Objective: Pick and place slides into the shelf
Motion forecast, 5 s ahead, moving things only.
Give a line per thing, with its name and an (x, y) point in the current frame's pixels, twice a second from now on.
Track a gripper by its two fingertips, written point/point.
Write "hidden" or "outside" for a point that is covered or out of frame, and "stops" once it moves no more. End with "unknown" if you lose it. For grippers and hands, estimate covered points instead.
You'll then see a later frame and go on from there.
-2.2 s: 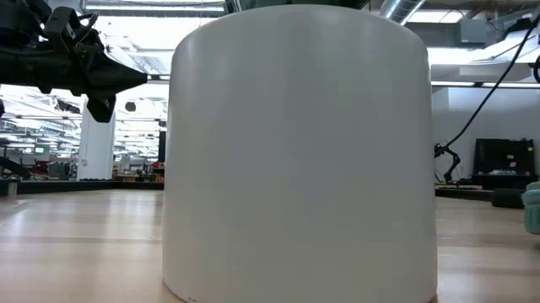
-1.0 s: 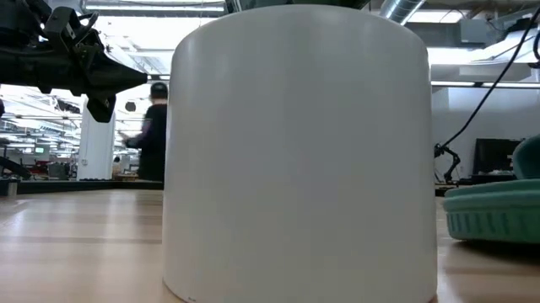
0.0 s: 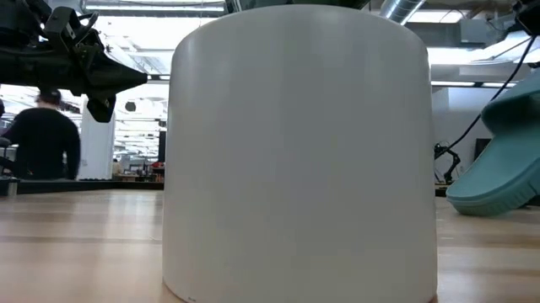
teal slide sandal: (509, 153) (490, 125) (471, 98) (458, 79) (453, 75) (449, 65) (445, 51) (427, 50) (395, 52) hidden hidden
robot's right gripper: outside (517, 57)/(517, 57) (482, 58)/(482, 58) (463, 38)/(463, 38) (461, 52)/(461, 52) (463, 45)/(463, 45) (461, 28)/(461, 28) (441, 24)/(441, 24) (400, 32)/(400, 32) (363, 40)/(363, 40) (354, 47)/(354, 47)

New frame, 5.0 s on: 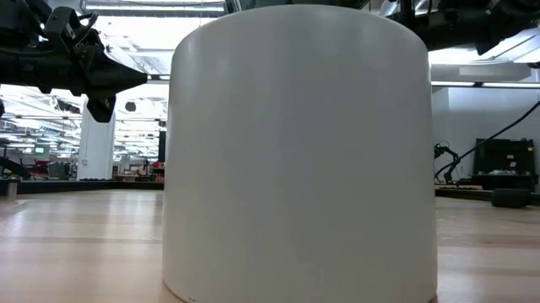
robot's right gripper: (354, 47)/(354, 47) (361, 67)/(361, 67) (341, 91)/(341, 91) (337, 123)/(337, 123) (340, 136)/(340, 136) (340, 137)/(340, 137) (340, 135)/(342, 140) (337, 126)/(339, 134) (338, 128)/(341, 137) (338, 114)/(345, 137) (366, 105)/(372, 124)

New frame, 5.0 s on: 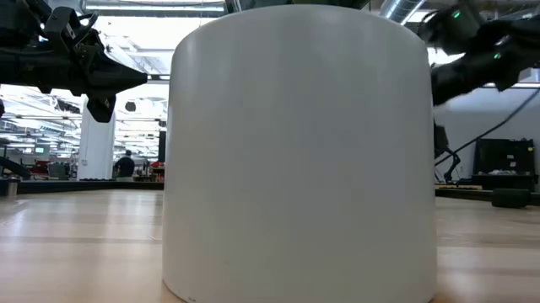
robot's right gripper: (366, 105)/(372, 124) (404, 28)/(401, 47) outside outside (441, 69)/(436, 79) (437, 72)/(432, 81) (436, 78)/(431, 86) (428, 84)/(425, 89) stops

